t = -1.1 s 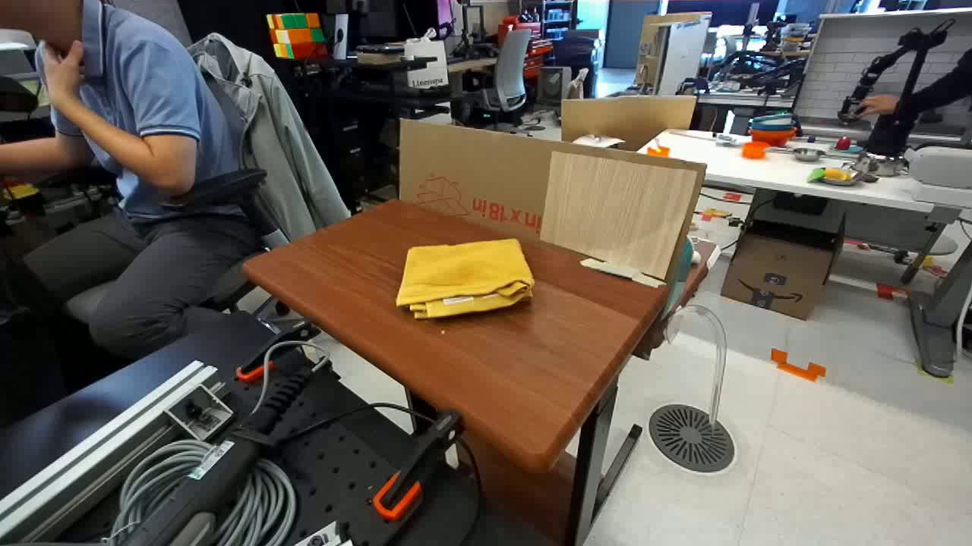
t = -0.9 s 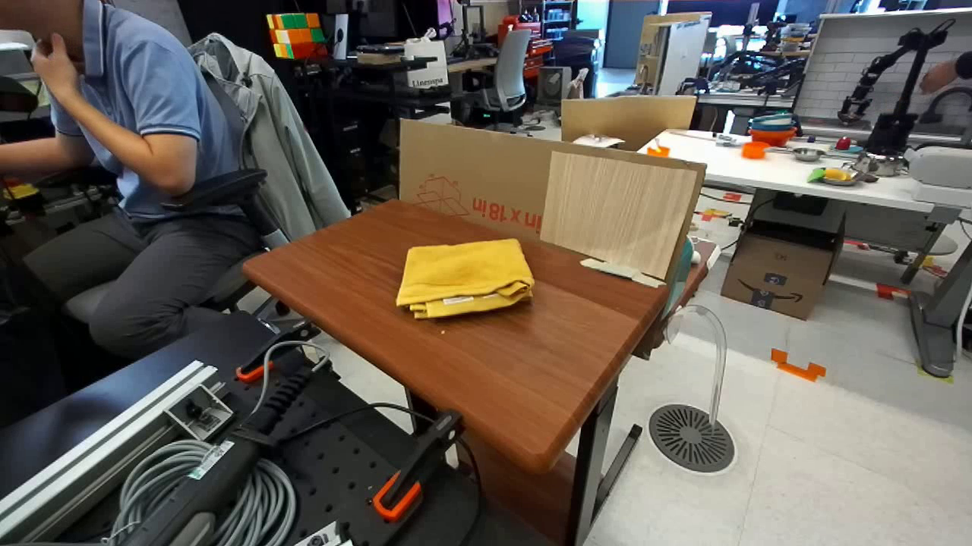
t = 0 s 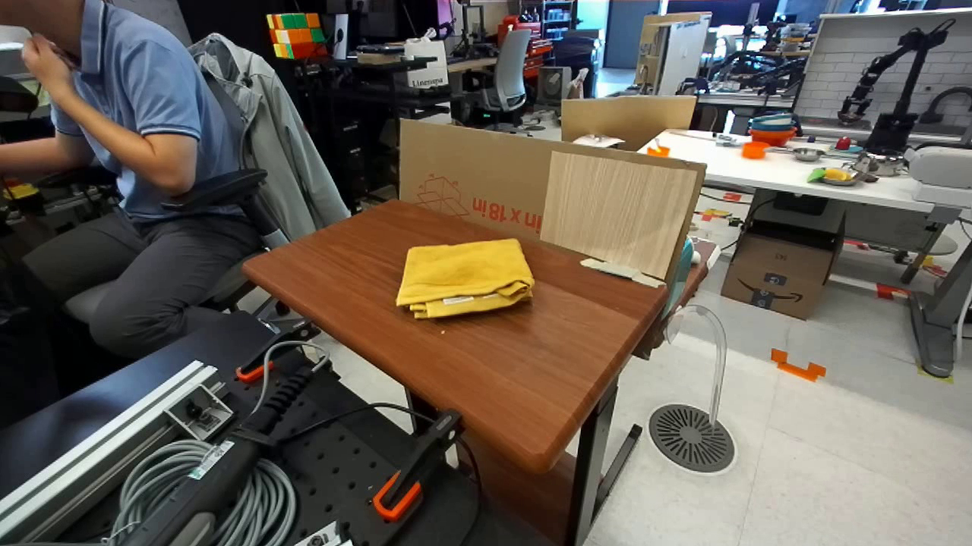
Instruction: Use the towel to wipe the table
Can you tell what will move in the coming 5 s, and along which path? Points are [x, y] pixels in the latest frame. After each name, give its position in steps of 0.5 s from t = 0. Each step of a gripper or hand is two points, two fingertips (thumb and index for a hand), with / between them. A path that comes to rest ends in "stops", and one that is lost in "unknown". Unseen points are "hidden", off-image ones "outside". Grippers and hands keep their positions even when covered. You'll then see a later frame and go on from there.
folded yellow towel: [465, 278] [465, 278] [465, 278] [465, 278] [465, 278] [465, 278] [465, 278] [467, 279] [471, 282] [507, 304] [512, 329]
hand on the left: [49, 45]/[35, 36] [45, 36]/[23, 37] [31, 32]/[24, 40] [25, 34]/[42, 38] [26, 35]/[44, 36] [27, 36]/[46, 32] [26, 36]/[44, 32] [26, 36]/[44, 32] [26, 36]/[44, 33] [17, 42]/[13, 42] outside
gripper: outside outside outside outside [420, 106]/[404, 104] [429, 114]/[414, 113] [438, 180]/[422, 170] [489, 280]/[471, 254] [490, 306]/[474, 277] [531, 342]/[523, 304] [536, 377]/[531, 335]

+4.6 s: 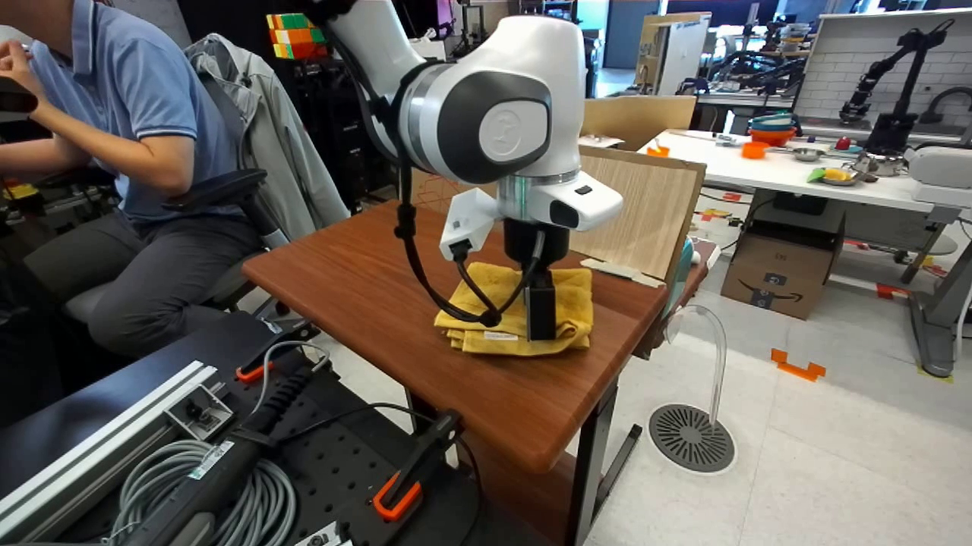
folded yellow towel: [516, 309] [511, 334] [475, 328] [422, 306] [385, 285] [373, 266] [365, 247] [392, 239] [439, 272] [477, 296] [484, 293]
gripper: [539, 351]/[532, 311] [532, 378]/[525, 338] [504, 352]/[486, 328] [463, 315]/[436, 311] [399, 286]/[372, 287] [370, 275]/[345, 270] [390, 251]/[374, 235] [416, 254]/[408, 237] [466, 293]/[460, 276] [498, 321]/[493, 297] [510, 268]/[502, 238]

